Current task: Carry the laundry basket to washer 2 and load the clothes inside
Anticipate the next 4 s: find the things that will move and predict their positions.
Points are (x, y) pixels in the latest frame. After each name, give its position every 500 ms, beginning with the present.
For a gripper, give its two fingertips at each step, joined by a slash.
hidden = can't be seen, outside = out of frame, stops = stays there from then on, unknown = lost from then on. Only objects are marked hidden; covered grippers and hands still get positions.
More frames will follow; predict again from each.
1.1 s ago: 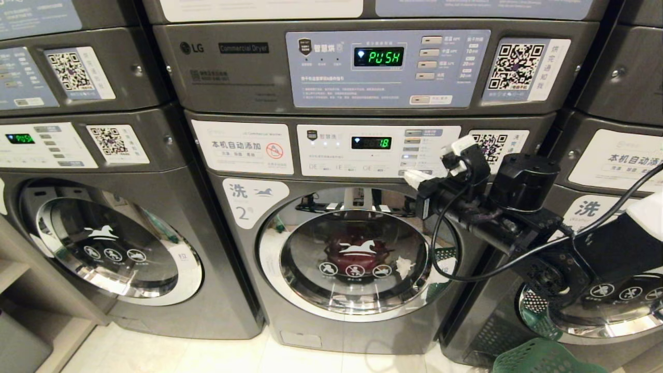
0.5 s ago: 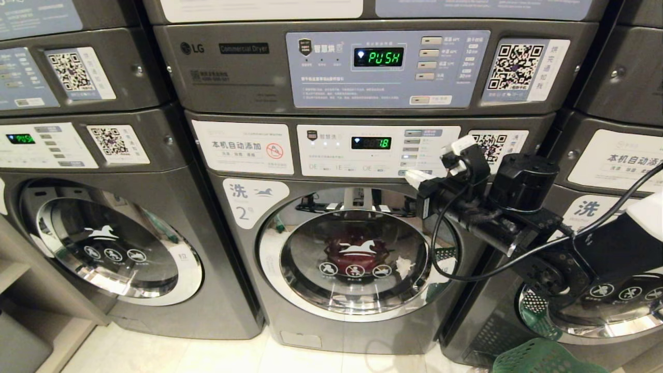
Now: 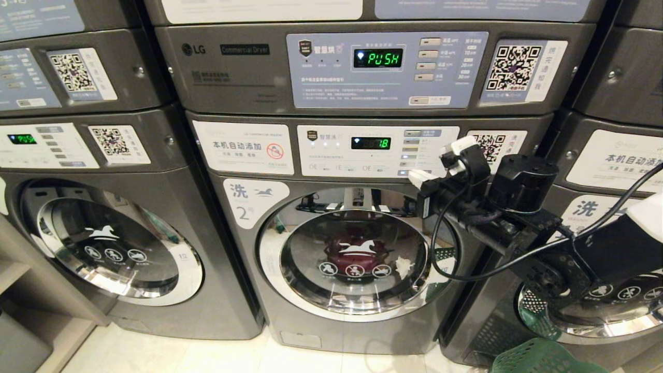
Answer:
robot's right gripper: (420, 170)/(421, 169) (414, 171)/(415, 171) (407, 170)/(409, 169) (419, 174)/(420, 173) (442, 208)/(444, 208) (550, 284)/(552, 283) outside outside outside

